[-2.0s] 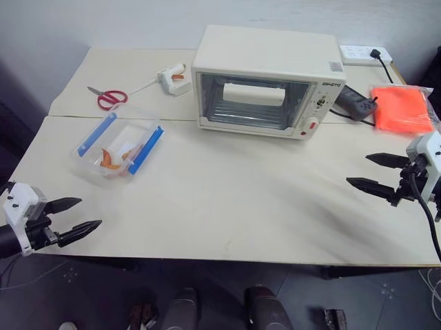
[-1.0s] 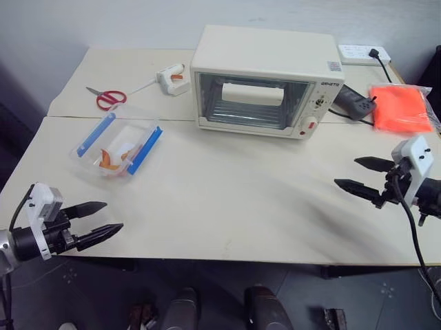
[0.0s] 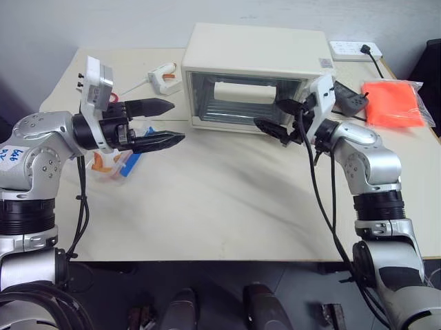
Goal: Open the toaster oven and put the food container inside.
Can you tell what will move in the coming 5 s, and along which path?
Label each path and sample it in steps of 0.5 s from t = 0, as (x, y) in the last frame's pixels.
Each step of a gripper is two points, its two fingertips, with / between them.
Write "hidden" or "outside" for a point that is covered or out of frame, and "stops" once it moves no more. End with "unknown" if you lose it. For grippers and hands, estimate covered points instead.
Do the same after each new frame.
toaster oven glass door: (243, 101) (242, 105) (238, 117) (238, 117) (244, 127) (246, 144) (244, 153) (244, 154) (249, 154) (251, 155) (253, 155)
clear food container with blue clips: (110, 144) (109, 144) (107, 146) (107, 146) (115, 143) (119, 141) (119, 141) (120, 141) (125, 139) (128, 138) (130, 137)
left gripper: (175, 105)/(185, 135) (171, 100)/(183, 130) (178, 74)/(185, 86) (181, 89)/(181, 91) (194, 107)/(195, 109) (207, 132)/(208, 135) (213, 146)/(216, 154) (194, 137)/(202, 155) (137, 137)/(155, 149) (127, 143)/(138, 151) (118, 149)/(122, 153)
right gripper: (275, 102)/(254, 120) (265, 107)/(243, 128) (259, 122)/(237, 144) (259, 122)/(236, 144) (288, 137)/(267, 159) (323, 144)/(302, 170) (338, 131)/(315, 159) (327, 124)/(308, 154) (317, 124)/(306, 160) stops

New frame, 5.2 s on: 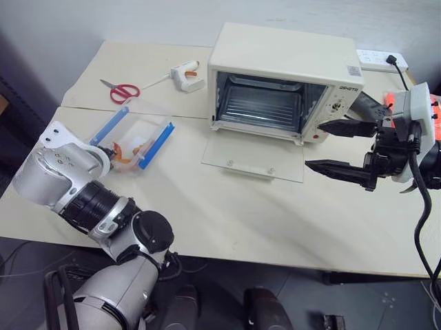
toaster oven glass door: (254, 155) (253, 155) (252, 154) (249, 155) (248, 155) (248, 155) (247, 155) (247, 155) (247, 154) (242, 153) (238, 153)
clear food container with blue clips: (131, 136) (170, 134) (216, 129) (258, 132) (257, 132) (256, 133) (256, 133) (256, 133) (255, 116) (248, 99) (244, 99)
left gripper: (114, 151)/(116, 154) (145, 137)/(147, 140) (181, 127)/(182, 130) (216, 122)/(218, 126) (218, 117)/(219, 121) (219, 112)/(220, 116) (218, 119)/(218, 124) (228, 155)/(229, 158) (232, 131)/(233, 133) (232, 112)/(233, 115) (223, 113)/(224, 116)
right gripper: (317, 126)/(305, 162) (328, 130)/(313, 165) (340, 134)/(322, 167) (348, 142)/(327, 173) (347, 140)/(325, 170) (347, 139)/(323, 168) (322, 153)/(308, 170) (285, 168)/(282, 172) (270, 146)/(269, 148) (271, 122)/(270, 125) (276, 120)/(275, 123)

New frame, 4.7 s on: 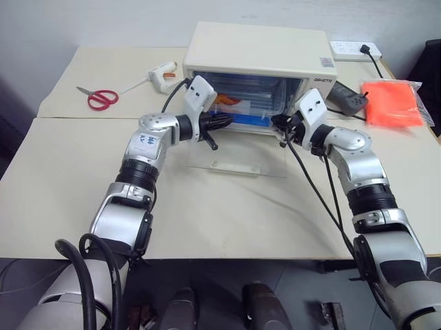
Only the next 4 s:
toaster oven glass door: (238, 153) (238, 153) (237, 153) (243, 155) (243, 155) (243, 152) (243, 143) (247, 124) (252, 106)
left gripper: (232, 118)/(233, 120) (217, 109)/(218, 113) (190, 112)/(194, 121) (154, 118)/(164, 148) (152, 105)/(165, 137) (151, 105)/(165, 138) (150, 105)/(163, 138) (146, 104)/(160, 136) (143, 104)/(156, 134)
right gripper: (271, 118)/(271, 120) (279, 122)/(278, 125) (305, 137)/(304, 140) (325, 173)/(315, 180) (300, 181)/(290, 188) (286, 173)/(282, 178) (286, 158)/(285, 163) (335, 146)/(326, 160) (385, 135)/(367, 157)

